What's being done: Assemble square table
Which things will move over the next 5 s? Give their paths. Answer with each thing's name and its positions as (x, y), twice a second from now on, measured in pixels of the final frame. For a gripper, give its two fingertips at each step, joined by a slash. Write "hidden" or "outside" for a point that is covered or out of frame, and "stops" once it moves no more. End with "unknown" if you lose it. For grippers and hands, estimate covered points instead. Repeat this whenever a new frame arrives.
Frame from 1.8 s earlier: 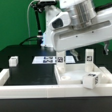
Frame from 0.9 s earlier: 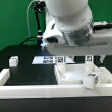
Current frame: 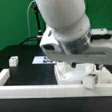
white table leg: (92, 79) (92, 79) (91, 79) (92, 74) (97, 65) (98, 61) (108, 58) (108, 58) (109, 58) (110, 57) (107, 57)
gripper: (76, 66)/(96, 67) (79, 73)/(101, 74) (82, 77)/(100, 78) (86, 77)/(95, 78) (93, 64)/(103, 64) (94, 59)/(104, 59) (101, 59)/(111, 58) (107, 60)/outside (108, 58)/outside (104, 58)/outside (99, 58)/(109, 57)

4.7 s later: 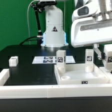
white table leg: (110, 58) (105, 56) (102, 57) (101, 61) (101, 61) (99, 61) (100, 63) (100, 65) (100, 65) stops
gripper: (104, 58)/outside (96, 57)/(106, 56) (96, 59)/(105, 58) (95, 61)/(104, 60) (95, 61)/(104, 60) (93, 61)/(102, 60) (95, 63)/(104, 62) (95, 66)/(104, 65) (95, 66)/(104, 65) (95, 65)/(103, 65) (91, 66)/(106, 65)

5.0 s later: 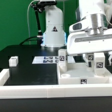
gripper: (91, 66)/(106, 65) (88, 64)/(108, 62) (87, 56)/(108, 53) (86, 59)/(107, 56) (87, 60)/(108, 56) (91, 62)/(103, 60) (93, 61)/(102, 60) (94, 60)/(102, 61) (98, 59)/(103, 61) (97, 59)/(104, 63) (93, 59)/(108, 62)

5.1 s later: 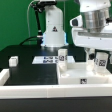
white table leg: (101, 64) (101, 64) (101, 64) (101, 64) (100, 64) stops
gripper: (93, 59)/(109, 62) (91, 60)/(111, 61) (92, 62)/(110, 60) (90, 62)/(107, 59) (95, 61)/(103, 60) (95, 61)/(104, 61) (96, 61)/(104, 62) (96, 60)/(103, 62) (94, 60)/(107, 63) (90, 61)/(110, 61) (90, 61)/(109, 60)

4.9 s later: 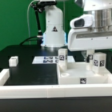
gripper: (90, 62)/(109, 60) (91, 61)/(108, 58) (94, 60)/(103, 59) (95, 60)/(103, 59) (94, 60)/(103, 60) (94, 59)/(102, 61) (94, 58)/(103, 61) (90, 58)/(109, 60) (90, 59)/(109, 58) (90, 60)/(108, 57) (94, 60)/(102, 58)

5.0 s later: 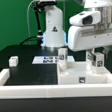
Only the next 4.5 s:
gripper: (94, 60)/(102, 58) (94, 60)/(102, 59) (93, 59)/(102, 60) (93, 59)/(101, 61) (91, 58)/(106, 61) (90, 59)/(110, 60) (90, 60)/(109, 58) (90, 61)/(107, 58) (94, 60)/(103, 59) (94, 60)/(103, 60)

